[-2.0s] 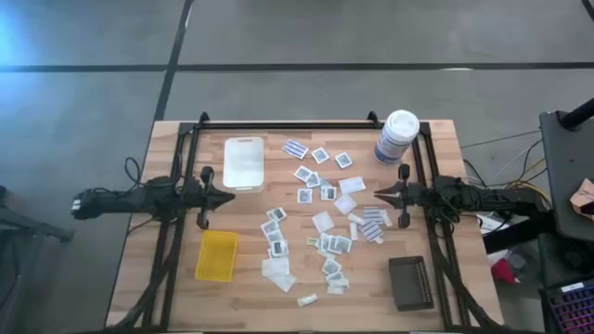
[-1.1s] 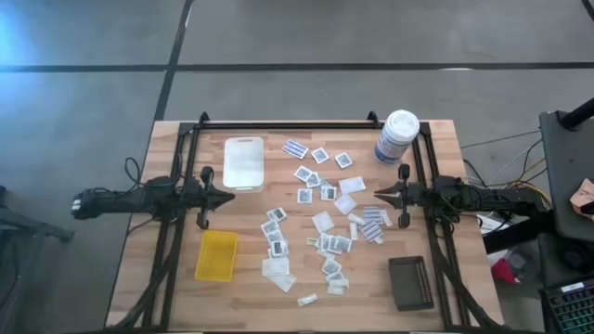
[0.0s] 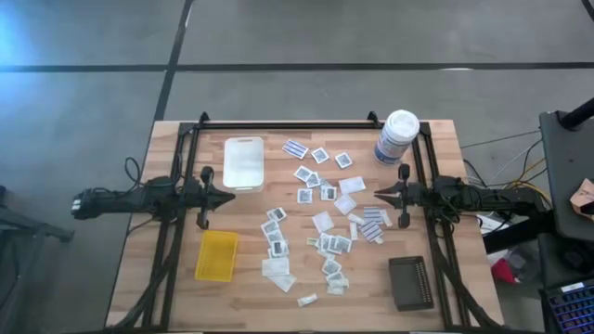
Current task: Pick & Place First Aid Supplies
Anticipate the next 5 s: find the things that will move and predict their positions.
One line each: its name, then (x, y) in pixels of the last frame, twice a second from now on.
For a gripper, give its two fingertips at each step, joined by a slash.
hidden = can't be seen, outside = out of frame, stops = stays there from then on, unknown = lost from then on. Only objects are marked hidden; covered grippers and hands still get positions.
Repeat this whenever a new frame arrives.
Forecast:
robot's right gripper: (374, 196)/(374, 194) (374, 196)/(374, 194) (374, 196)/(374, 194) (374, 196)/(374, 194) (374, 196)/(374, 194) (374, 196)/(374, 194) (374, 196)/(374, 194) (374, 196)/(374, 194) (374, 196)/(374, 194) (376, 190)/(376, 189) (384, 181)/(384, 177)

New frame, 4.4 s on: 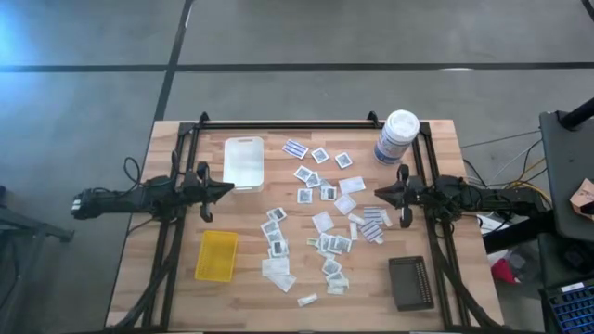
robot's left gripper: (237, 188)/(237, 188) (237, 188)/(237, 188) (231, 180)/(231, 180) (236, 179)/(236, 179) (244, 175)/(244, 175) (247, 178)/(247, 178) stops
robot's right gripper: (374, 194)/(374, 192) (383, 182)/(383, 179) (377, 175)/(378, 169) (367, 192)/(370, 191) (371, 199)/(377, 198) (367, 194)/(373, 196) (367, 190)/(372, 192) (362, 190)/(369, 192) (360, 187)/(366, 190) stops

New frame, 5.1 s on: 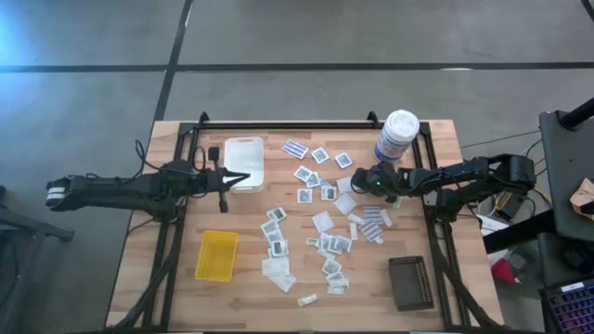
blue-striped bandage packet: (350, 185) (348, 185) (345, 187) (345, 185) (351, 180) (345, 171) (328, 172) (305, 172) (280, 177) (272, 180) (270, 184)
robot's left gripper: (250, 174)/(250, 174) (250, 174)/(250, 174) (248, 167)/(248, 167) (248, 166)/(248, 166) (253, 168)/(253, 168) (252, 161)/(255, 168) (252, 164)/(255, 171) (248, 170)/(251, 176) (250, 173)/(252, 180) (256, 175)/(257, 182) (265, 177)/(267, 184)
robot's right gripper: (361, 188)/(364, 189) (361, 188)/(361, 188) (357, 187)/(357, 187) (355, 181)/(355, 181) (357, 178)/(357, 178) (351, 169)/(351, 169) (333, 170)/(333, 170) (310, 167)/(310, 167) (284, 172)/(284, 172) (278, 175)/(278, 175) (278, 178)/(278, 178)

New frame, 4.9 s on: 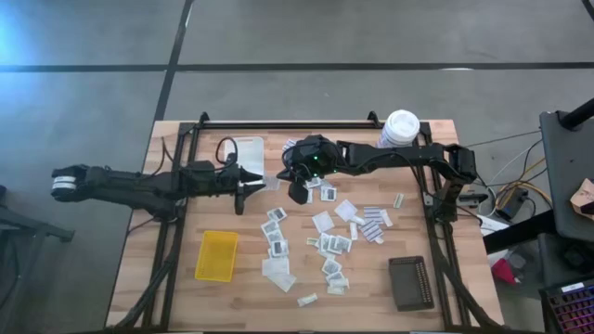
blue-striped bandage packet: (270, 184) (270, 185) (269, 184) (265, 182) (256, 172) (248, 162) (243, 163) (243, 171) (247, 174) stops
robot's left gripper: (264, 177)/(266, 184) (266, 179)/(267, 182) (267, 181)/(267, 181) (263, 182)/(263, 182) (254, 174)/(254, 174) (249, 162)/(249, 162) (247, 163)/(247, 163) (247, 171)/(247, 171) (249, 173)/(249, 173) (249, 170)/(248, 174) (251, 153)/(250, 157)
robot's right gripper: (278, 178)/(278, 178) (278, 178)/(278, 178) (281, 180)/(281, 179) (296, 183)/(297, 177) (321, 185)/(322, 180) (328, 183)/(330, 180) stops

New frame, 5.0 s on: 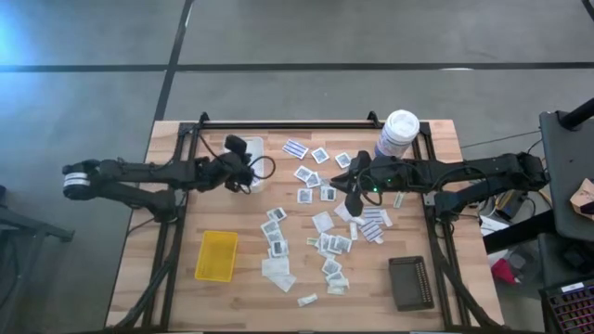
robot's left gripper: (251, 153)/(250, 157) (263, 159)/(263, 164) (278, 189)/(278, 194) (275, 207)/(275, 212) (272, 215)/(272, 220) (271, 214)/(271, 214) (269, 211)/(269, 211) (275, 212)/(275, 212) (274, 213)/(274, 213) (277, 212)/(277, 212) (263, 217)/(263, 217)
robot's right gripper: (331, 185)/(332, 182) (337, 198)/(337, 195) (340, 205)/(341, 202) (335, 205)/(336, 203) (333, 199)/(334, 197) (332, 193)/(333, 191) (315, 199)/(316, 197) (304, 208)/(305, 207) (296, 212)/(297, 210) stops

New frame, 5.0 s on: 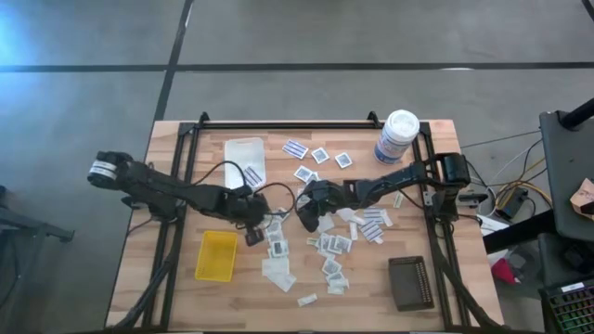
robot's left gripper: (263, 217)/(263, 217) (255, 197)/(255, 197) (248, 184)/(248, 184) (244, 179)/(244, 179) (256, 191)/(256, 191) (268, 210)/(268, 210) (274, 215)/(274, 215) (273, 215)/(273, 215) (270, 213)/(270, 213) stops
robot's right gripper: (298, 213)/(299, 211) (298, 213)/(299, 211) (298, 213)/(299, 211) (298, 213)/(299, 211) (297, 213)/(298, 211) (295, 219)/(296, 217) (294, 218)/(296, 216) (294, 212)/(296, 210) (290, 214)/(292, 213) (285, 213)/(287, 212) (285, 209)/(290, 206)

